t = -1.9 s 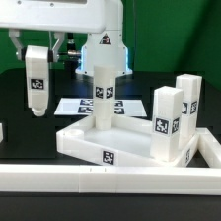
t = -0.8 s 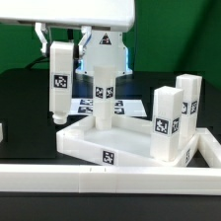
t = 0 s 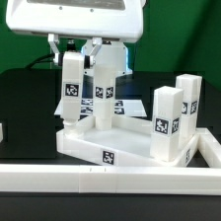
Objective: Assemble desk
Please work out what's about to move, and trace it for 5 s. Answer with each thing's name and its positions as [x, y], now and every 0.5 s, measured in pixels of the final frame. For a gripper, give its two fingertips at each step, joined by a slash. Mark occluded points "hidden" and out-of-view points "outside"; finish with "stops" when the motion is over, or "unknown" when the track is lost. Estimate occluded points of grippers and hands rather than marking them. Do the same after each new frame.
white table leg: [72, 89] [73, 90] [77, 96] [76, 98] [75, 99] [73, 99] stops
white tabletop with attached legs: [131, 135] [131, 135] [131, 135] [130, 134] [127, 134] [123, 134] stops
gripper: [64, 66]/[83, 67] [65, 67]/[84, 69] [69, 72]/[87, 74] [69, 74]/[87, 76] [68, 78]/[86, 79] [67, 77]/[85, 80] [58, 75]/[94, 82] [45, 67]/[86, 73] [46, 63]/[87, 67] [55, 73]/[96, 73] [48, 79]/[90, 80]

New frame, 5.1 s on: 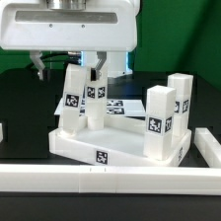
white table leg: [73, 99] [71, 100] [71, 100] [71, 100] [70, 101] [72, 103] [76, 103] [76, 103] [76, 103] [76, 103] [74, 103]
white tabletop with attached legs: [123, 134] [125, 134] [128, 135] [130, 135] [131, 136] stops
gripper: [49, 79]/[90, 80] [62, 80]/[81, 80] [63, 80]/[81, 81] [63, 80]/[77, 82] [64, 80]/[72, 83] [69, 82]/[72, 86] [65, 81]/[79, 88] [61, 82]/[93, 87] [55, 84]/[95, 86] [55, 85]/[95, 85] [66, 85]/[84, 85]

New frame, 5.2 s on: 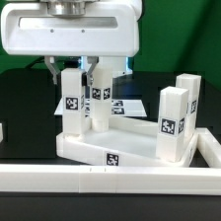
gripper: [64, 84]/[82, 85] [65, 83]/[79, 86] [66, 84]/[73, 87] [66, 83]/[74, 89] [61, 84]/[88, 90] [60, 87]/[98, 89] [55, 88]/[97, 88] [58, 89]/[91, 87] [65, 88]/[83, 87] [66, 88]/[83, 89] [67, 88]/[80, 90]

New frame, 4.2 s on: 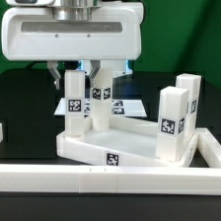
gripper: [65, 88]/[84, 88] [66, 88]/[82, 90] [68, 87]/[77, 91] [69, 87]/[76, 91] [60, 87]/[89, 94] [59, 89]/[98, 92] [56, 91]/[97, 90] [62, 91]/[89, 90] [66, 91]/[84, 90] [64, 90]/[80, 92] [67, 90]/[77, 94]

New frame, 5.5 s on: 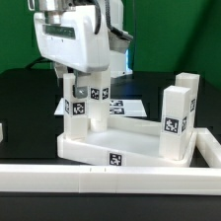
gripper: [66, 89]/[77, 95] [59, 90]/[88, 95] [57, 91]/[96, 93] [54, 95]/[95, 93] [56, 95]/[89, 93] [64, 94]/[82, 94] [64, 94]/[80, 95] [69, 93]/[79, 96] [71, 93]/[78, 97] [59, 92]/[89, 98] [54, 95]/[94, 96]

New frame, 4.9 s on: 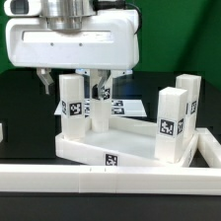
white table leg: [73, 107] [73, 107] [73, 108] [72, 108] [71, 108] [70, 108] [72, 108] [72, 108] [71, 108] [70, 108] [68, 108]
white tabletop with attached legs: [130, 137] [130, 137] [130, 137] [129, 137] [128, 137] [128, 137] [128, 137] [128, 137] [128, 137] [127, 137] [126, 137]
gripper: [55, 94]/[94, 96] [51, 95]/[92, 94] [60, 95]/[83, 94] [62, 95]/[80, 95] [64, 94]/[79, 96] [68, 93]/[77, 97] [68, 91]/[81, 100] [61, 92]/[91, 98] [51, 95]/[92, 95] [49, 95]/[90, 93] [59, 95]/[77, 93]

